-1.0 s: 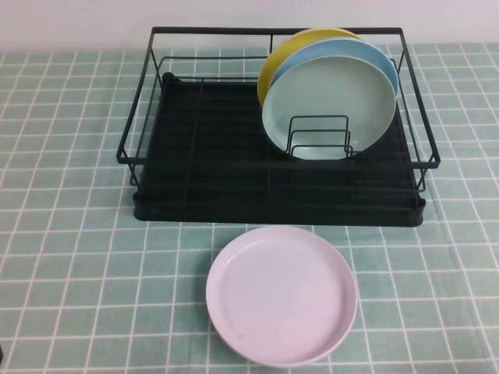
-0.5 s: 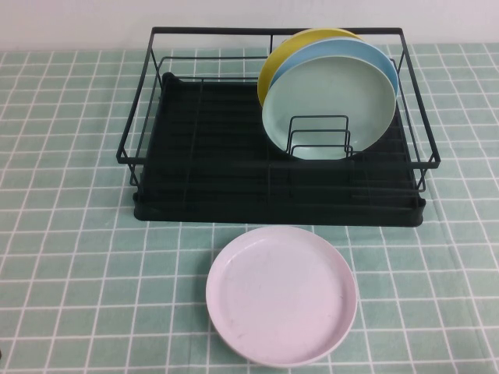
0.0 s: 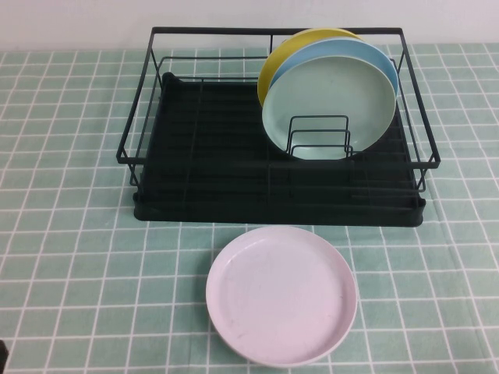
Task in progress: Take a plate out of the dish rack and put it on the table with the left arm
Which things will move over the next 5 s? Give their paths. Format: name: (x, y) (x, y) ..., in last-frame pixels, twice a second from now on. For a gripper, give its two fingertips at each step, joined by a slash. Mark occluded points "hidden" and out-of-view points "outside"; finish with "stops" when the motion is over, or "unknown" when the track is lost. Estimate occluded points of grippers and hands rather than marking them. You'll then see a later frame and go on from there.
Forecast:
pale green plate: (329, 108) (329, 108) (329, 108) (329, 108) (329, 108) (329, 108) (329, 108) (329, 108) (329, 108) (334, 94) (331, 83)
robot's left gripper: outside outside (40, 314)/(40, 314) (93, 140)/(93, 140) (194, 62)/(202, 79) (273, 47)/(286, 78) (303, 47)/(318, 77) (307, 54)/(321, 83) (303, 61)/(319, 88) (308, 74)/(311, 79) outside

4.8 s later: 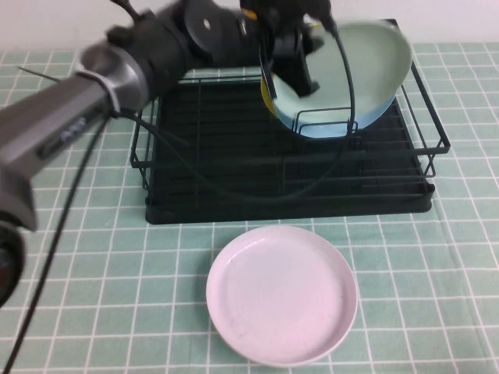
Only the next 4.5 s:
pale green plate: (341, 73) (316, 99) (297, 180) (290, 281) (287, 284) (286, 289) (285, 295) stops
robot's left gripper: (314, 37)/(316, 42) outside (258, 164)/(263, 165) (247, 239)/(251, 240) (251, 249)/(255, 251) (223, 217)/(244, 231) (163, 134)/(164, 135) (121, 241)/(121, 241) (49, 253)/(49, 253) outside

